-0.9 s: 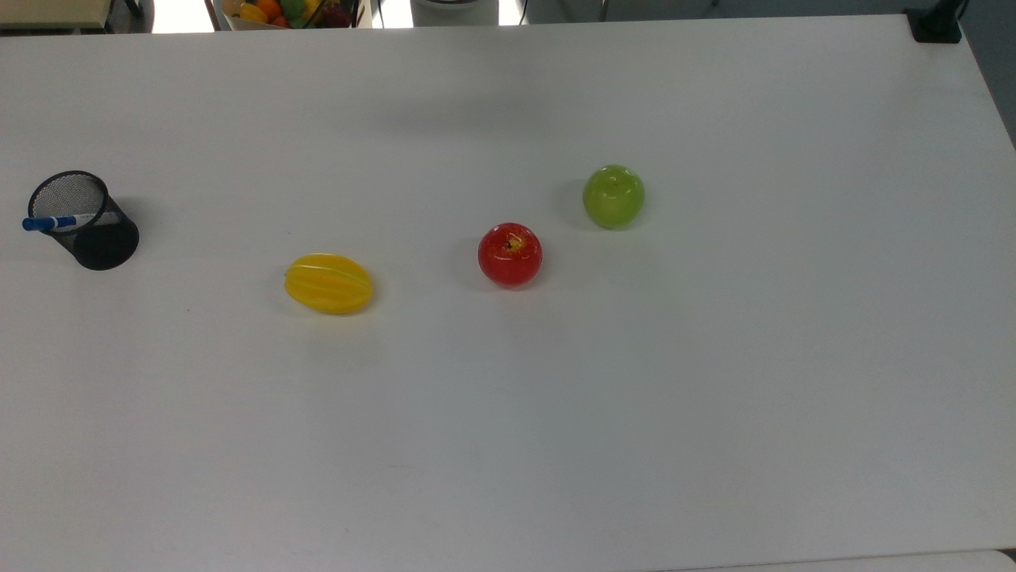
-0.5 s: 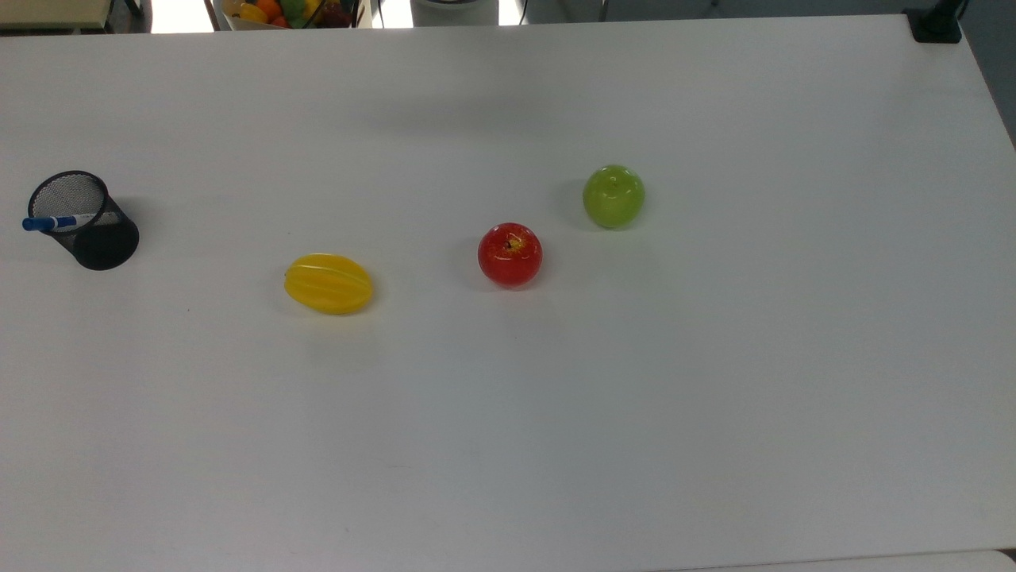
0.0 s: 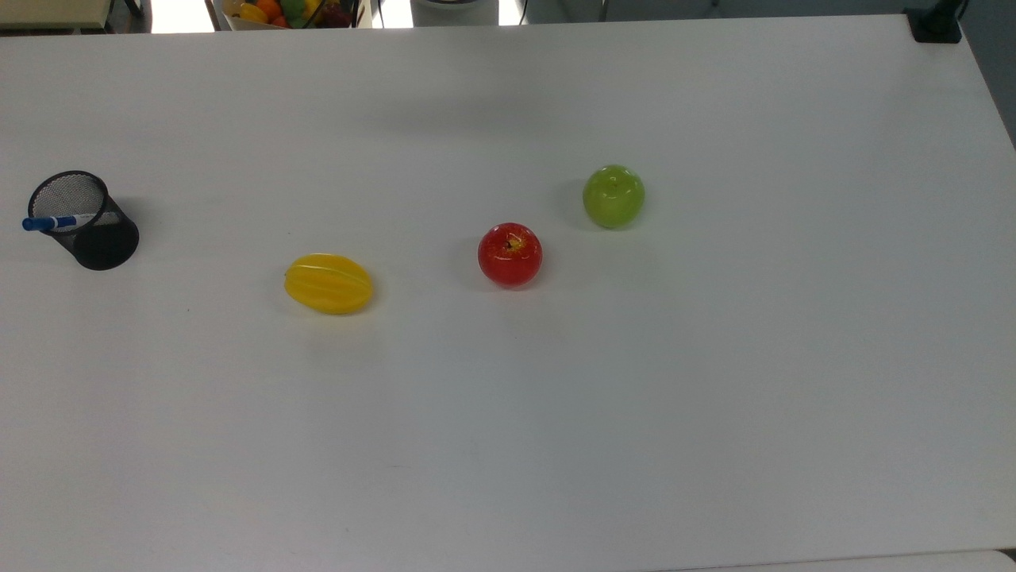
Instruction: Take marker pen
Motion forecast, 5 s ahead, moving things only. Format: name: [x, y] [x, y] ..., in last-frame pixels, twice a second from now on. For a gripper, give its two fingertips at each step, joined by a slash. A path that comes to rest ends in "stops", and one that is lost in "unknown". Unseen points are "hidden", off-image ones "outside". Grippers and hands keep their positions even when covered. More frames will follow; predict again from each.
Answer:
gripper: outside/[346, 9] outside/[345, 9] [190, 40]/[275, 57] [85, 125]/[155, 150] [12, 178]/[64, 211] outside/[29, 204] [9, 207]/[56, 237] [19, 226]/[50, 247] [18, 230]/[40, 245] [16, 229]/[37, 244] [43, 235]/[64, 249]

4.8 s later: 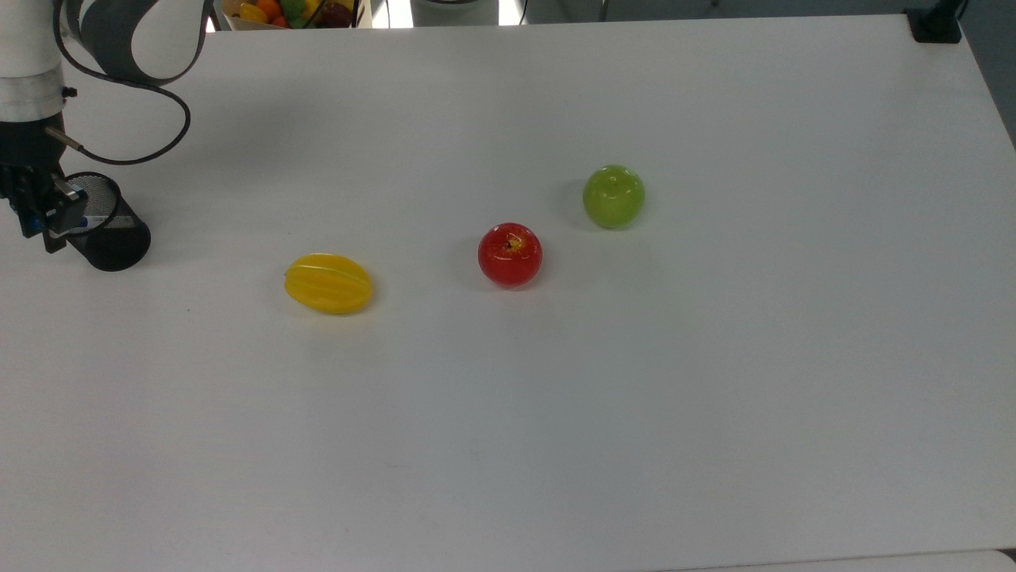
blue and white marker pen: [81, 221] [83, 221] [66, 208] [73, 176] [160, 128] [277, 98] [361, 95] [398, 115] [419, 148] [433, 180] [441, 208]
gripper: [35, 235]/[57, 249] [48, 237]/[58, 243] [27, 224]/[37, 230] outside/[0, 190] [118, 152]/[131, 155] [247, 118]/[261, 119] [357, 130]/[372, 130] [387, 157]/[401, 157] [409, 184]/[422, 185] [435, 232]/[447, 232] [436, 245]/[452, 245]

